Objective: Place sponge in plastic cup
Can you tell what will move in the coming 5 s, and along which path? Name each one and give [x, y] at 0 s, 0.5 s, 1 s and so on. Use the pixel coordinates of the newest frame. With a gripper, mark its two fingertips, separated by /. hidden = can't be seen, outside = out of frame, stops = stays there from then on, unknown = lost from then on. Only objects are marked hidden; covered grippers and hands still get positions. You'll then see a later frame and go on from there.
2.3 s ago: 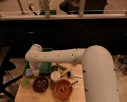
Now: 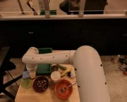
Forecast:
blue sponge: [27, 75] [27, 75] [25, 74] [24, 77] [22, 79] [20, 82] [21, 83] [22, 82] [23, 82] [24, 82] [25, 82]
robot's right gripper: [32, 75]/[31, 72] [32, 76]/[31, 72] [30, 73]/[30, 72] [28, 73]/[28, 73] [25, 77]/[25, 76] [24, 80]/[24, 79] [26, 81]/[25, 80] [26, 81]/[26, 80] [28, 83]/[26, 79] [30, 86]/[26, 77] [31, 85]/[27, 78]

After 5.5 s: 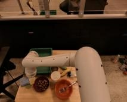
blue sponge: [25, 82] [26, 81] [27, 81] [25, 81] [24, 81] [23, 82] [22, 82] [22, 83] [21, 84] stops
dark bowl with nuts: [41, 84] [41, 86] [41, 86] stops
robot's right gripper: [31, 82]/[29, 78] [33, 84]/[29, 76] [33, 82]/[30, 77] [30, 80]/[30, 79] [29, 80]/[29, 79] [29, 80]/[28, 79] [28, 80]/[28, 79] [26, 81]/[26, 80] [26, 82]/[25, 81] [26, 82]/[26, 82] [28, 85]/[25, 80]

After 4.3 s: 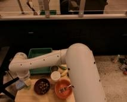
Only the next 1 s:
robot's right gripper: [26, 82]/[26, 81] [27, 84]/[25, 81] [30, 87]/[24, 78]

